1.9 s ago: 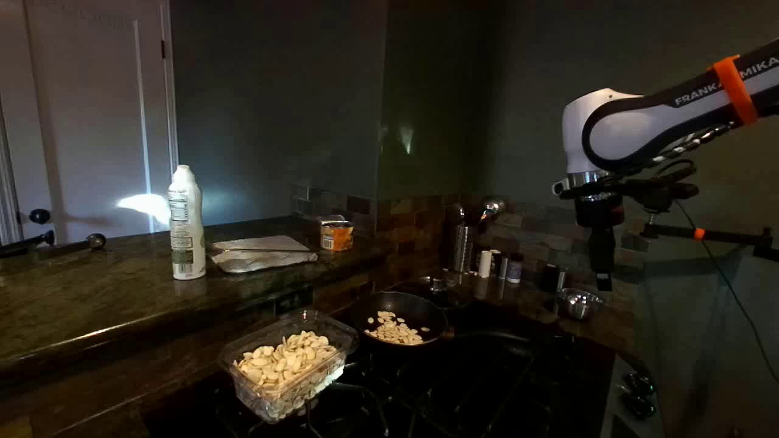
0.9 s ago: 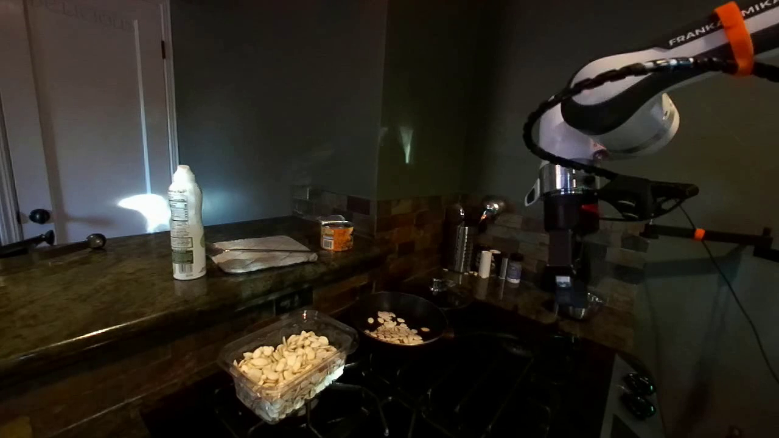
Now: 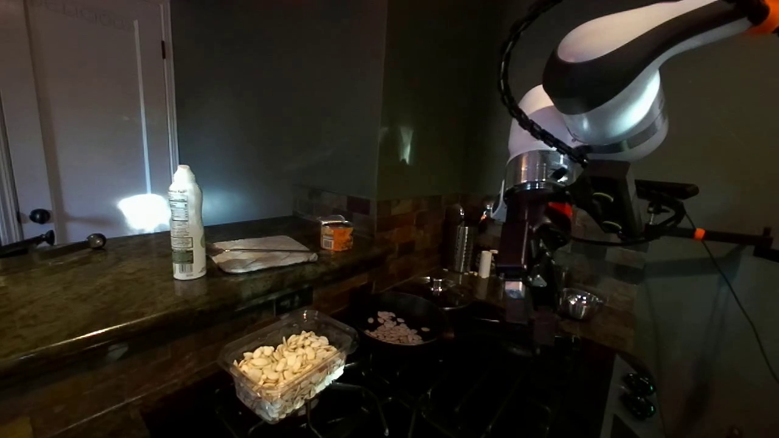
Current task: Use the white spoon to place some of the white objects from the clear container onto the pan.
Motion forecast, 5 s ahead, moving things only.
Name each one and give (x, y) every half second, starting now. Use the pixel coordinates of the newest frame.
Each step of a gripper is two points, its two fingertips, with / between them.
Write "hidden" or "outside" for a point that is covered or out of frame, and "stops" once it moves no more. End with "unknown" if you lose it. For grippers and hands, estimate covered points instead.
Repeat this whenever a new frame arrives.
gripper: (544, 346)/(518, 328) outside/(448, 414) outside outside outside outside outside outside outside outside outside

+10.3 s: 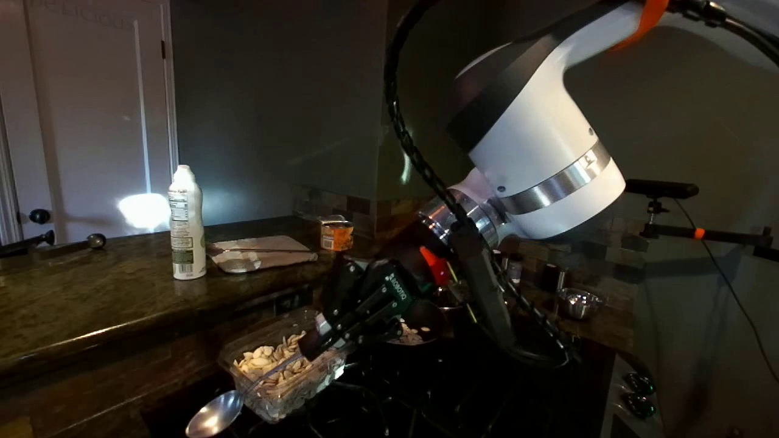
metal spoon: (242, 395) (271, 367) (300, 339) (319, 319) (322, 317) (334, 325) (324, 351) (316, 357) stops
gripper: (306, 358)/(304, 357) (339, 308)/(338, 307) (358, 290)/(357, 289) (354, 299)/(352, 298) (359, 291)/(358, 291) (363, 299)/(362, 299) (353, 333)/(351, 333) (350, 336)/(348, 336) (344, 345)/(342, 344) (349, 346)/(348, 345) (353, 347)/(352, 345)

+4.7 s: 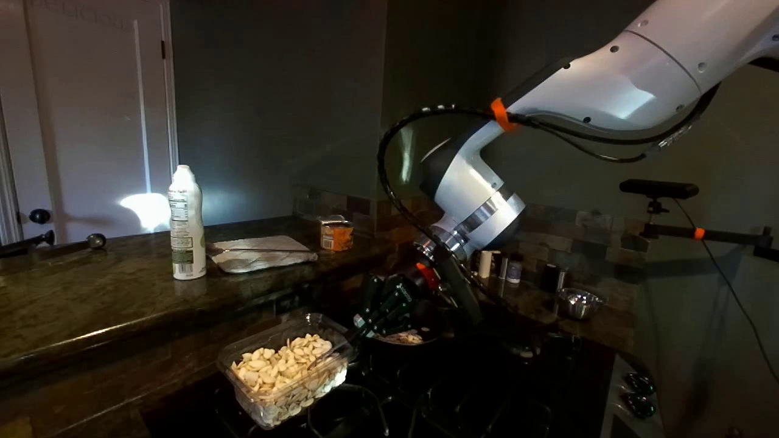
metal spoon: (314, 361) (316, 359) (317, 348) (318, 338) (321, 331) (322, 324) (328, 313) (345, 288) (368, 273) (395, 276) (410, 286)
spoonful of white slices: (293, 365) (294, 364) (294, 356) (294, 347) (297, 338) (298, 332) (304, 320) (324, 292) (349, 275) (377, 279) (393, 290)
gripper: (350, 346)/(349, 345) (354, 344)/(353, 343) (354, 335)/(353, 334) (355, 327)/(354, 326) (363, 317)/(362, 315) (367, 309)/(366, 308) (367, 308)/(366, 306) (384, 284)/(384, 282) (410, 266)/(410, 264) (435, 276)/(435, 274) (446, 279)/(445, 278)

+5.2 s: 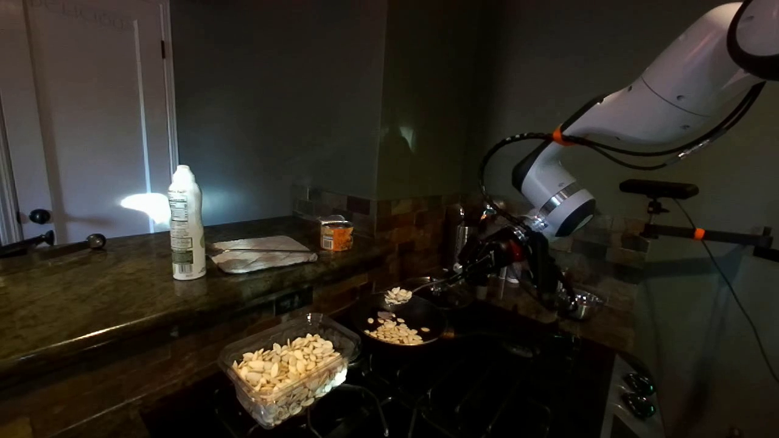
metal spoon: (414, 291) (415, 283) (413, 272) (410, 261) (385, 276) (349, 308) (322, 334) (321, 321) (338, 332) (330, 355) (326, 359)
spoonful of white slices: (398, 296) (396, 296) (394, 308) (392, 325) stops
gripper: (448, 284)/(448, 283) (447, 274)/(447, 273) (452, 268)/(452, 267) (446, 256)/(446, 256) (427, 267)/(427, 266) (398, 293)/(398, 292) (374, 317)/(373, 317) (363, 301)/(362, 301) (378, 308)/(378, 307) (375, 325)/(375, 324) (361, 335)/(361, 335)

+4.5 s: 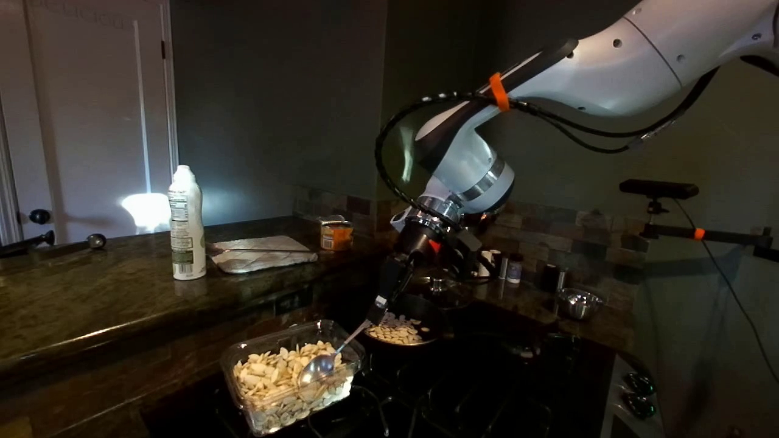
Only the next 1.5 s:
gripper: (374, 326)/(374, 325) (360, 336)/(359, 335) (349, 339)/(345, 338) (367, 306)/(352, 304)

